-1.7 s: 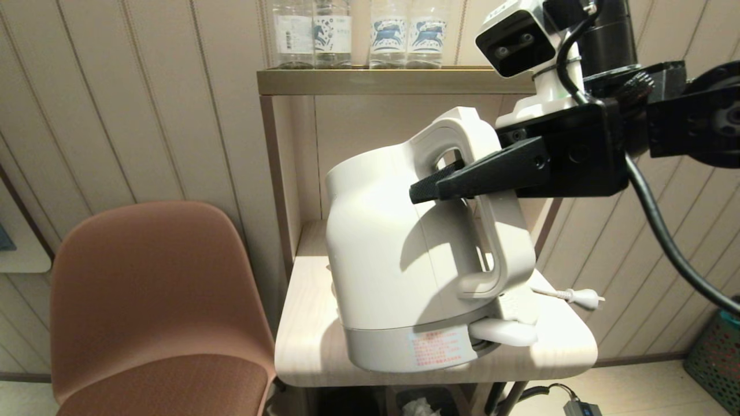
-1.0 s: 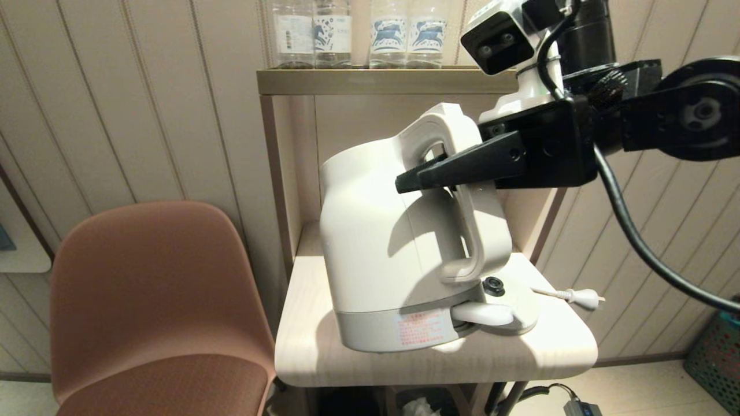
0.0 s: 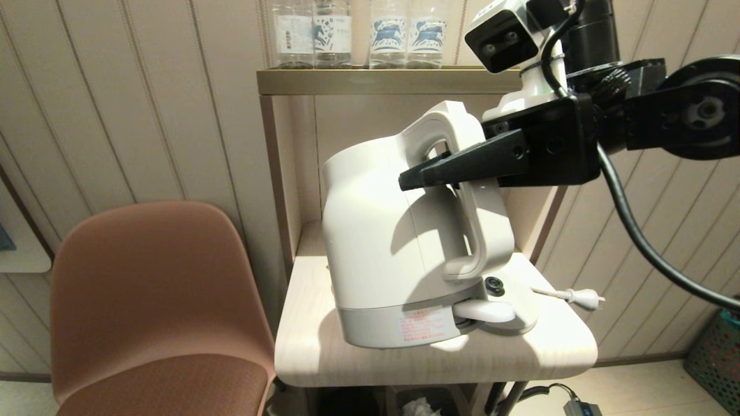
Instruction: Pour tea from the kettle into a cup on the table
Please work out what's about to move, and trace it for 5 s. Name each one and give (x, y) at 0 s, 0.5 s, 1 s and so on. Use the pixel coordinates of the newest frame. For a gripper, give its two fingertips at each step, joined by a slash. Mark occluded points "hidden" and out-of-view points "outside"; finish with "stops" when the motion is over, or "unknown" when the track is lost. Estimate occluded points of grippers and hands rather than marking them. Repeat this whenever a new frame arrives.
white electric kettle: (410, 232) (407, 223) (405, 218) (411, 225) (437, 211) (484, 200) (505, 194) (526, 198) (522, 204) (523, 220) (525, 230)
robot's right gripper: (427, 171)/(405, 175) (430, 168)/(407, 172) (431, 171)/(407, 169) (452, 198)/(424, 187) (498, 194)/(462, 177) (536, 178)/(507, 164) (548, 175)/(525, 163) (559, 178)/(541, 168) (550, 182)/(536, 174) (546, 199)/(534, 192) (545, 211)/(533, 203)

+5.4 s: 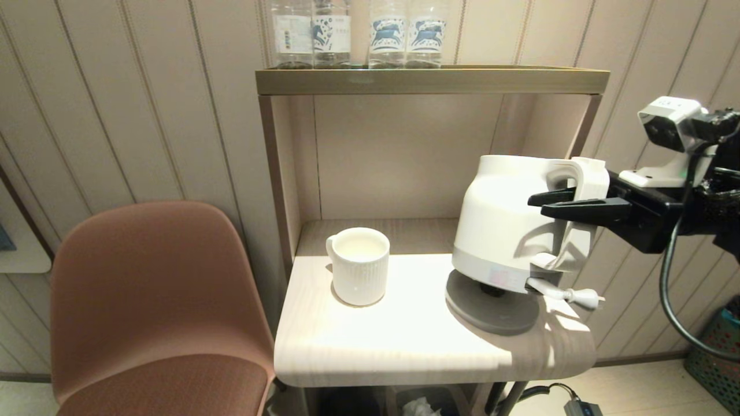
white electric kettle: (523, 224) (532, 218) (532, 219) (530, 222) (524, 232) (518, 243) (518, 252) (521, 262) (516, 258) (511, 255) (506, 252)
robot's right gripper: (545, 209)/(534, 200) (553, 203)/(542, 194) (555, 203)/(545, 193) (551, 217)/(542, 205) (545, 227)/(536, 215) (537, 247)/(528, 234) (534, 261)/(525, 248) (539, 294)/(529, 282) (530, 285)/(522, 274) (520, 295)/(512, 285) (514, 282)/(507, 273)

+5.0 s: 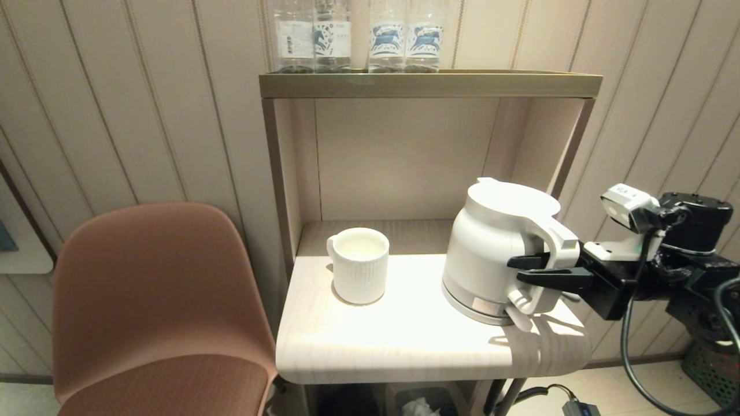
white electric kettle: (506, 252) (502, 248) (499, 244) (497, 242) (495, 240) (495, 238) (497, 234) stops
round kettle power base: (488, 290) (485, 285) (483, 280) (482, 277) (481, 274) (480, 272) (480, 271) stops
robot's right gripper: (514, 282)/(507, 273) (511, 273)/(504, 264) (508, 266)/(501, 258) (506, 259)/(499, 252) (504, 260)/(498, 252) (504, 262)/(497, 255) (509, 267)/(492, 247) (512, 272)/(488, 243) (518, 274)/(491, 241) (530, 274)/(502, 239) (542, 274)/(513, 238)

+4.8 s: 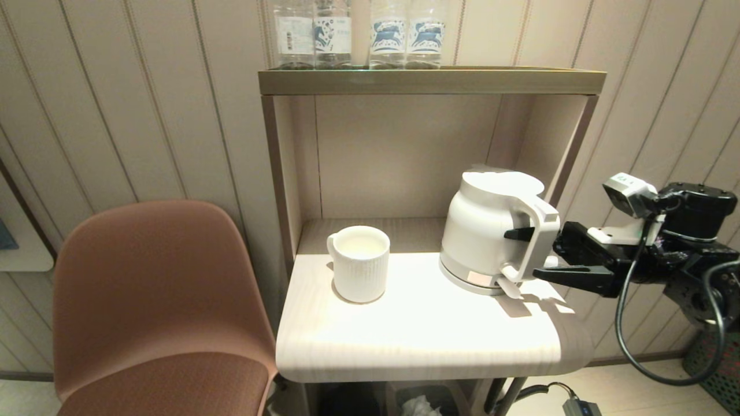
robot's right gripper: (537, 274)/(508, 239) (552, 270)/(524, 235) (569, 265)/(542, 229) (589, 271)/(559, 229) (633, 296)/(590, 229) (694, 307)/(636, 204) (738, 292)/(683, 173) outside/(730, 144) outside outside outside

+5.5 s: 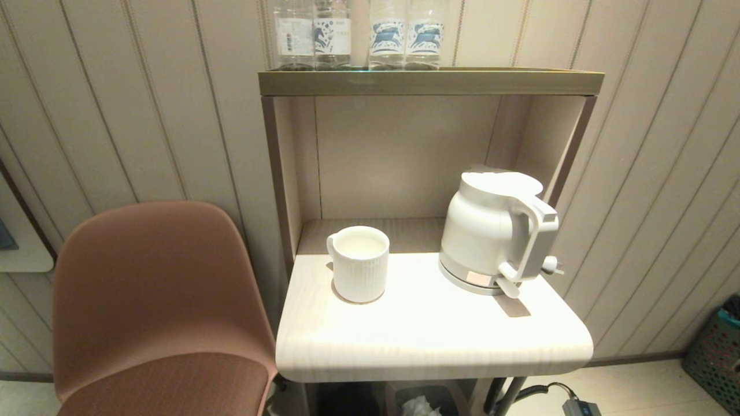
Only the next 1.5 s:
robot's right gripper: (732, 363)/(729, 359) outside outside outside

